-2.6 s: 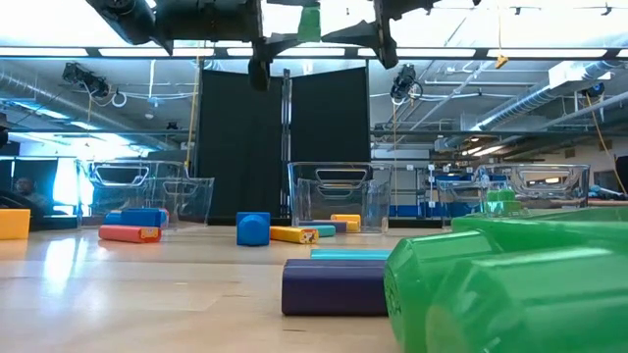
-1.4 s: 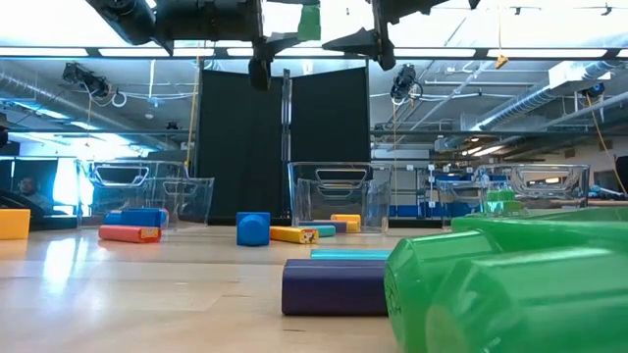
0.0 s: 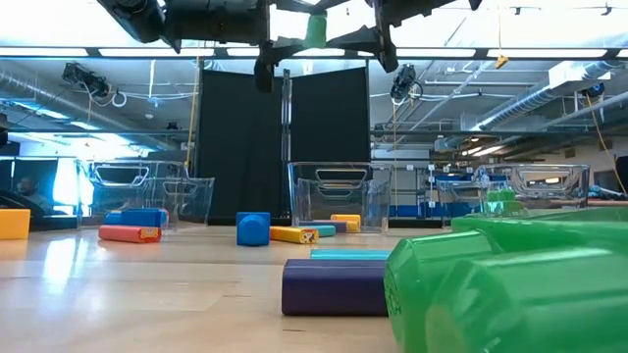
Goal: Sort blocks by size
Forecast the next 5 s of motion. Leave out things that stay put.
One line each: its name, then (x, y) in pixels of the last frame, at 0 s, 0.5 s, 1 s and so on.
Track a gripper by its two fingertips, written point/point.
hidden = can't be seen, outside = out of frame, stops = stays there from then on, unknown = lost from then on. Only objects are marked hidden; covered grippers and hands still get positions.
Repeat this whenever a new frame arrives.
green two-stud block: (316, 27) (318, 13) (315, 10) (314, 11) (315, 12) (316, 44) (315, 122) (314, 200) (321, 214) (270, 228) (270, 228)
purple bar block: (361, 287) (361, 287) (361, 287) (361, 287) (361, 287) (361, 287) (361, 287) (361, 287) (367, 300) stops
blue one-stud block: (253, 228) (253, 228) (253, 228) (253, 228) (253, 228) (249, 228) (240, 228) (231, 228) (228, 228) hidden hidden
robot's left gripper: (325, 37)/(327, 10) (327, 23)/outside (327, 26)/outside (327, 30)/outside (327, 29)/outside (327, 30)/outside (327, 29)/outside (327, 31)/outside (325, 46)/(328, 16) (312, 73)/(312, 72) (241, 71)/(241, 71)
robot's right gripper: (314, 9)/(324, 45) (315, 15)/(321, 38) (314, 9)/(318, 27) outside/(318, 30) outside/(318, 30) outside/(319, 32) outside/(319, 33) (317, 15)/(323, 39) (346, 70)/(348, 74) (383, 93)/(384, 96) (409, 103)/(410, 106)

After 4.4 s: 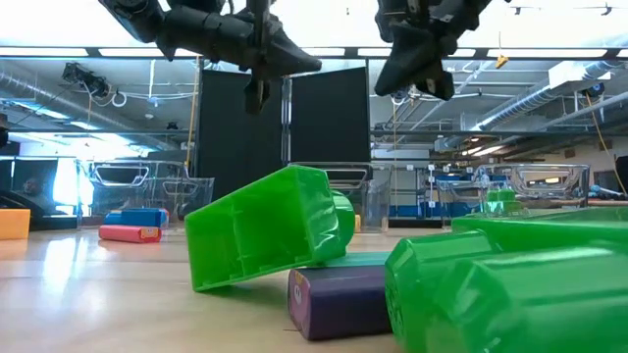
green two-stud block: (270, 228) (270, 228) (270, 228) (270, 228) (270, 228) (270, 228) (270, 228) (268, 228) (269, 196) (305, 35) (402, 36)
robot's left gripper: (319, 65)/(319, 63) (256, 78)/(256, 78) (216, 19)/(216, 19) outside outside outside outside outside outside outside outside
robot's right gripper: (378, 92)/(379, 94) (407, 102)/(407, 104) (409, 105)/(409, 105) (420, 94)/(420, 95) (401, 20)/(401, 20) (328, 32)/(329, 33) (266, 39)/(298, 80) (225, 229)/(307, 243) (257, 234)/(293, 234) (303, 54)/(317, 67) (405, 54)/(414, 61)

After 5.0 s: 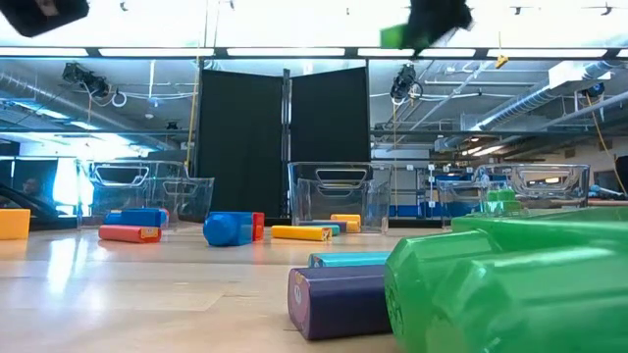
green two-stud block: (402, 36) (458, 134) (469, 190) (467, 202) (466, 215) stops
robot's left gripper: outside (170, 38)/(170, 37) (179, 41)/(179, 40) (181, 38)/(181, 37) (181, 37)/(181, 37) (184, 29)/(184, 28) (172, 42)/(170, 12) (132, 59)/(123, 28) (132, 55)/(122, 23) (166, 71)/(167, 21) (168, 66)/(168, 13)
robot's right gripper: (405, 54)/(414, 61) (458, 147)/(472, 149) (464, 197)/(480, 198) (456, 212)/(480, 214) (460, 178)/(489, 180) (462, 111)/(488, 121) (466, 97)/(499, 113) (508, 126)/(557, 146) (524, 129)/(571, 150) (533, 128)/(571, 149) (518, 128)/(551, 147)

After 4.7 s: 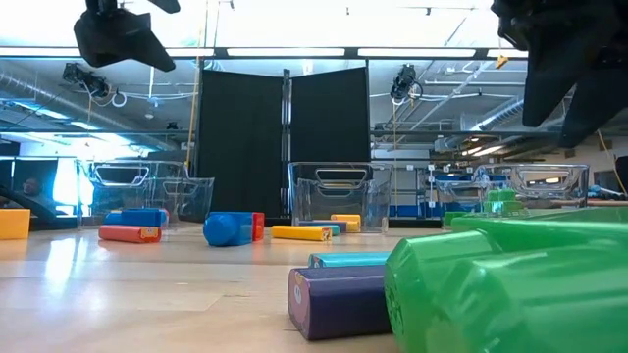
teal bar block: (363, 266) (363, 266) (363, 266) (363, 266) (360, 265) (355, 265) (357, 241) (361, 181) (366, 122) (350, 153) (338, 184)
robot's left gripper: (171, 67)/(173, 10) (173, 62)/(162, 18) (208, 47)/(190, 8) (322, 77)/(330, 43) (405, 211)/(444, 205) (383, 271)/(421, 286) (386, 272)/(400, 279) (410, 168)/(426, 160) (378, 127)/(381, 124) (359, 148)/(363, 146) (348, 184)/(352, 183)
robot's right gripper: (528, 128)/(564, 148) (519, 128)/(550, 147) (519, 128)/(550, 147) (520, 128)/(549, 147) (538, 130)/(557, 148) (563, 128)/(568, 145) (600, 122)/(593, 141) outside outside (581, 143)/(603, 155) (495, 158)/(530, 162)

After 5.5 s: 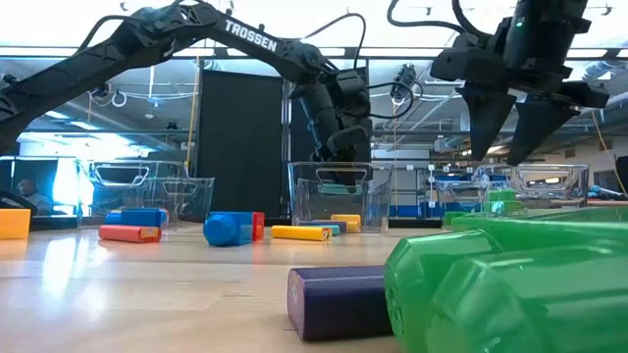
teal bar block: (339, 188) (354, 225) stops
robot's left gripper: (348, 189)/(352, 188) (349, 189)/(355, 187) (351, 164)/(359, 163) (353, 128)/(361, 122) (366, 81)/(376, 69) (320, 82)/(333, 66) (239, 118)/(249, 100) (233, 108)/(240, 88) (237, 104)/(247, 83) (246, 97)/(258, 74) (247, 98)/(259, 75)
robot's right gripper: (476, 160)/(511, 165) (467, 160)/(502, 166) (465, 160)/(501, 166) (531, 149)/(556, 150) (621, 131)/outside outside outside outside outside outside outside

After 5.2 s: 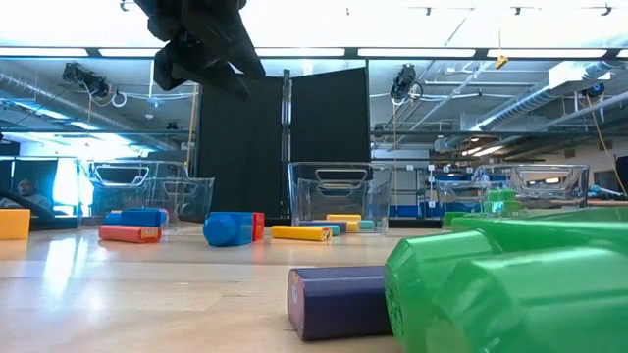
blue block: hidden hidden hidden hidden (610, 78) (502, 60) (367, 37) (232, 14) hidden hidden hidden
robot's left gripper: (247, 98)/(259, 75) (248, 97)/(260, 75) (267, 77)/(279, 50) (272, 73)/(285, 45) (241, 73)/(250, 60) (190, 70)/(186, 59) (169, 65)/(167, 55) (179, 54)/(179, 38) (195, 24)/(192, 1) (206, 4)/outside outside
robot's right gripper: outside outside outside outside outside (395, 33)/(400, 45) outside/(270, 10) outside outside outside outside

